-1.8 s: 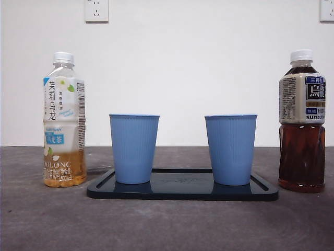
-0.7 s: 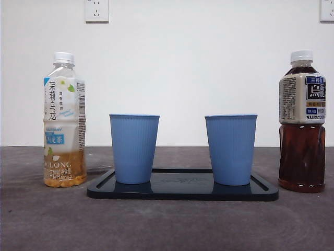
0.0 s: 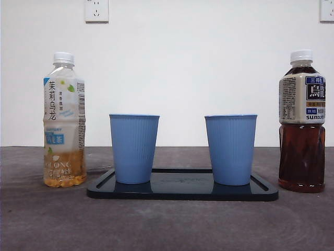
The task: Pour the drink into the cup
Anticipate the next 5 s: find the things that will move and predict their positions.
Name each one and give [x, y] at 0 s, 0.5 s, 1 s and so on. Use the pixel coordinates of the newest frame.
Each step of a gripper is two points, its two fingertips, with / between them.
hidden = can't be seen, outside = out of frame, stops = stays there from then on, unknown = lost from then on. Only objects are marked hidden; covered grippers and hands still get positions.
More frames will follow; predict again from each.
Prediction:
dark oolong tea bottle: [302, 121] [302, 121] [302, 121] [302, 121] [302, 121] [302, 121] [302, 121] [302, 122] [299, 104] [304, 63] [304, 79]
right gripper: outside outside outside outside outside [290, 93]/[332, 107] [272, 115]/[320, 126] [274, 131]/[314, 138] [278, 117]/[311, 116] [303, 84]/[318, 70] [299, 96]/[316, 83]

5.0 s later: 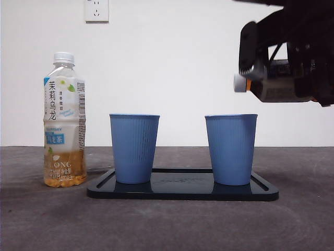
dark oolong tea bottle: [304, 80] [305, 80] [305, 81] [294, 85] [296, 105] [306, 114] [302, 118] [299, 121] stops
left gripper: outside outside outside outside outside outside outside outside outside [57, 30]/[14, 61] [70, 65]/[27, 87]
right gripper: [299, 96]/[316, 84] [302, 98]/[318, 84] [299, 99]/[317, 88] [277, 97]/[305, 100] [283, 119]/[312, 111] [286, 127]/[319, 124] [280, 130]/[314, 131] [270, 126]/[315, 128] [273, 106]/[323, 111] [298, 54]/[332, 69] outside

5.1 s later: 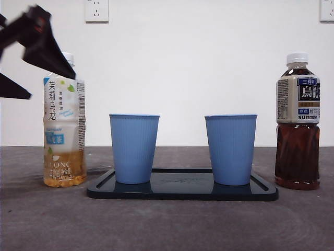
light jasmine tea bottle: [64, 121] [64, 121] [64, 121] [63, 121] [54, 108] [35, 88] [28, 79] [42, 75] [49, 78] [52, 81] [51, 81]
left gripper: [75, 77]/[31, 96] [91, 119]/[47, 131] [95, 131]/[53, 141] [90, 129]/[56, 137] [81, 117]/[48, 124] [59, 104]/[26, 103] [37, 102]/[17, 91] [39, 101]/[33, 83] [38, 105]/[43, 88] [39, 107]/[46, 90] [38, 106]/[45, 90]

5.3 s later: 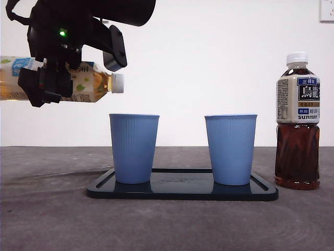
light jasmine tea bottle: [51, 81] [51, 81] [51, 80] [48, 73] [40, 51] [41, 45] [48, 82] [57, 104] [62, 117] [61, 121] [60, 121]
left gripper: [37, 106]/[44, 90] [37, 106]/[44, 90] [40, 107]/[45, 89] [46, 100]/[41, 83] [54, 73]/[32, 62] [67, 63]/[33, 58] [73, 99]/[38, 99] [81, 118]/[48, 120] [86, 129]/[54, 131] [91, 126]/[48, 129] [77, 78]/[28, 87]

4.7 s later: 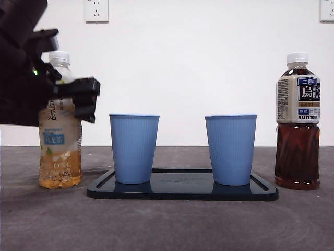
left gripper: [93, 122]/[44, 125] [72, 64]/[22, 74] outside outside outside outside outside outside outside outside outside

